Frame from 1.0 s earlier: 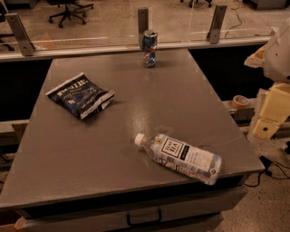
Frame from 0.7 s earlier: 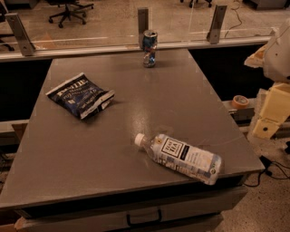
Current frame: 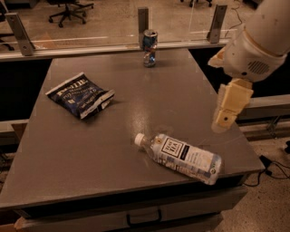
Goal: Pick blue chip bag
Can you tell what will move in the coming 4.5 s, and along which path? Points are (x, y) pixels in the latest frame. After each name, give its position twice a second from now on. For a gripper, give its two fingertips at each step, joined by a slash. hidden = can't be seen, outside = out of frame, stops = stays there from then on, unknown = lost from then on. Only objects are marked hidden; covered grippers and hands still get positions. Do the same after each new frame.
blue chip bag: (80, 96) (80, 96) (80, 96) (80, 96) (80, 96) (80, 96) (81, 94) (83, 91) (85, 88) (91, 73)
robot gripper: (218, 130)/(219, 105) (197, 126)/(198, 103) (175, 122)/(177, 101) (150, 118)/(152, 100) (119, 118)/(122, 100) (101, 118)/(104, 100) (94, 111)/(96, 97) (92, 101)/(92, 93) (91, 90)/(89, 88) (98, 73)/(97, 71)

